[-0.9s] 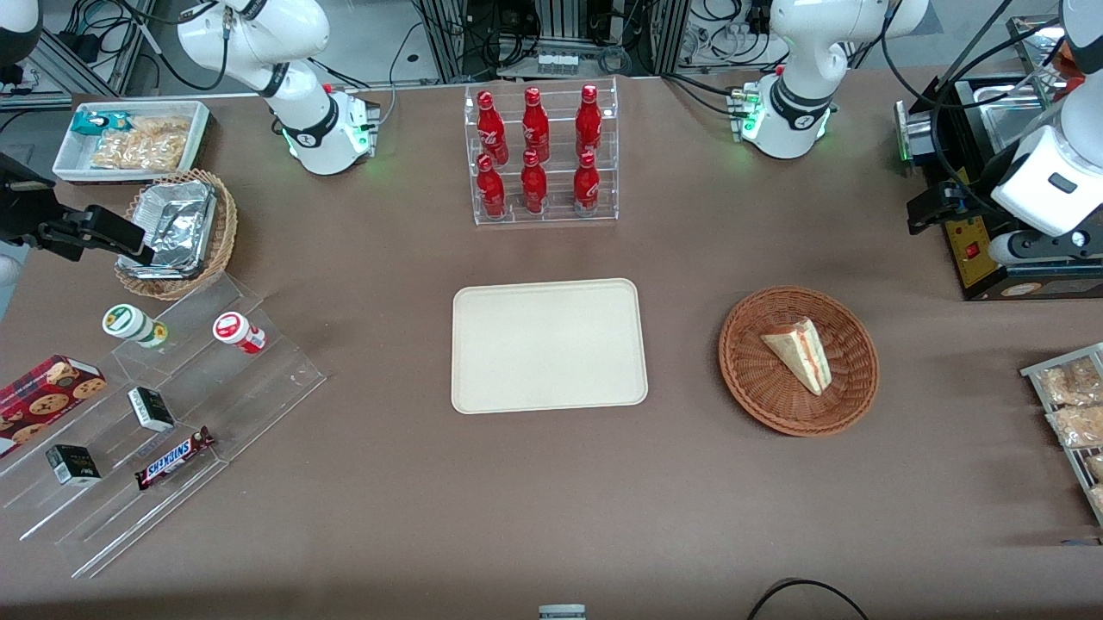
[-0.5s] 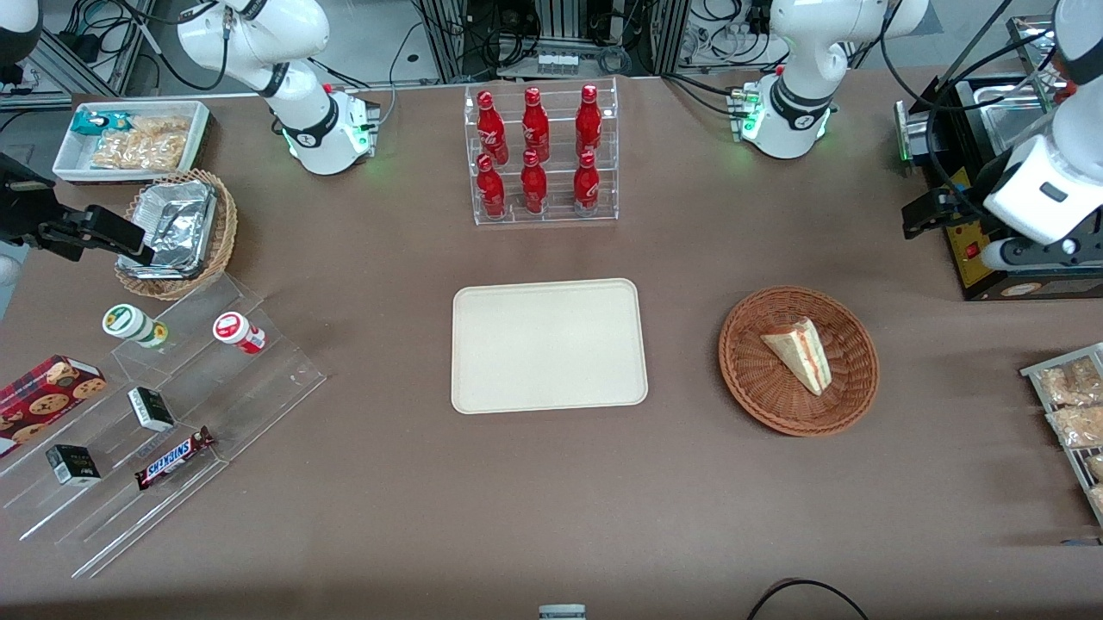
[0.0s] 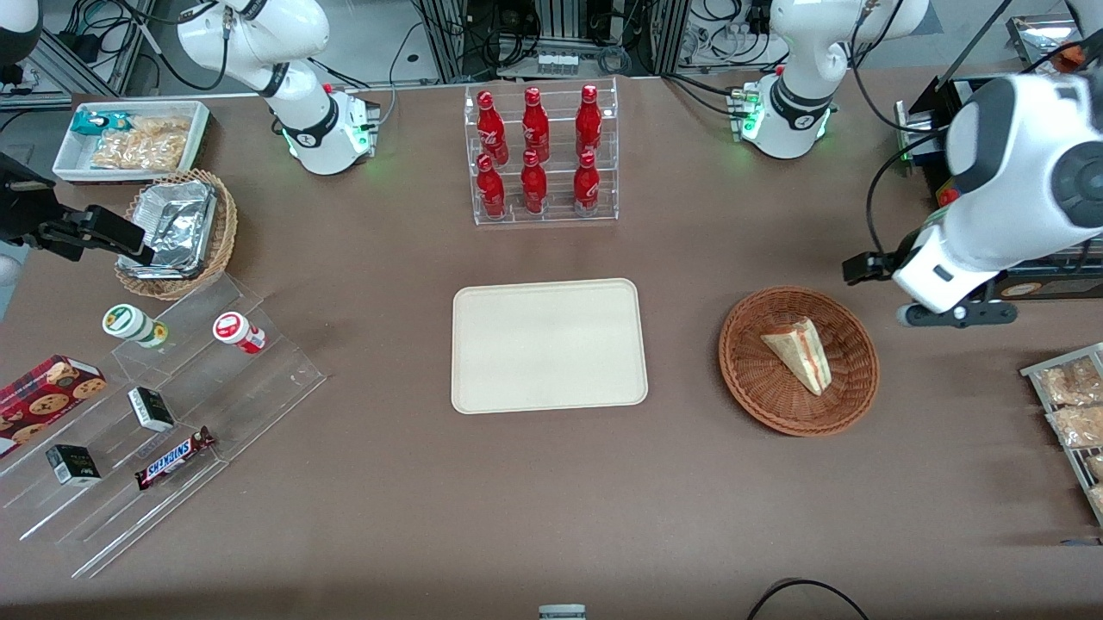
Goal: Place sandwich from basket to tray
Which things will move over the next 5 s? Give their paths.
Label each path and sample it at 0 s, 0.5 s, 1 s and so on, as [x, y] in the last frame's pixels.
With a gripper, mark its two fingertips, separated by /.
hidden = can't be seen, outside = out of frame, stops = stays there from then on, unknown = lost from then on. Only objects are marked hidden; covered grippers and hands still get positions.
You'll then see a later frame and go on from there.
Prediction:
triangular sandwich: [800, 353] [800, 353] [800, 353] [800, 353] [800, 353] [801, 353] [802, 349] [743, 347] [681, 347] [619, 350] [576, 350]
gripper: [851, 280]/[910, 278] [820, 312]/[872, 308] [804, 326]/[846, 304] [793, 342]/[823, 309] [787, 352]/[815, 319] [791, 347]/[807, 329] [807, 335]/[813, 329] [752, 315]/[760, 312] [674, 317]/[682, 315] [615, 326]/[622, 324] [567, 327]/[574, 325]

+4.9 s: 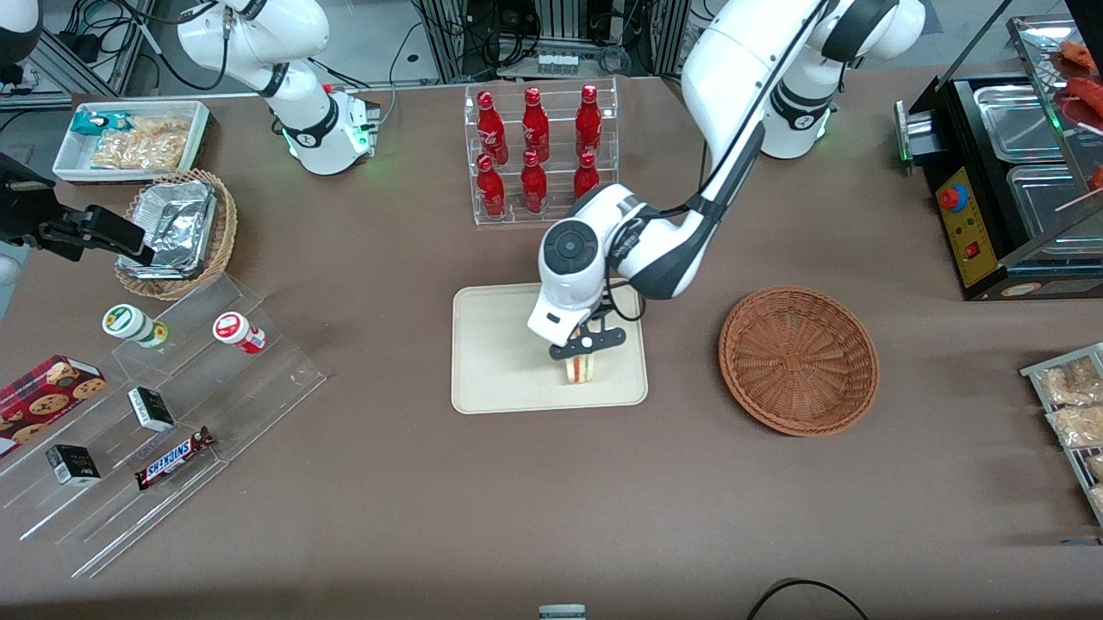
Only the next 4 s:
triangular sandwich: [579, 350] [566, 353] [557, 350] stops
gripper: [574, 327]/[582, 325] [560, 333]/[567, 331] [545, 332]/[562, 327] [529, 329]/[576, 316] [578, 330]/[626, 312] [660, 342]/[711, 323] [738, 319]/[793, 306] [813, 283]/[875, 277] [867, 243]/[933, 239]

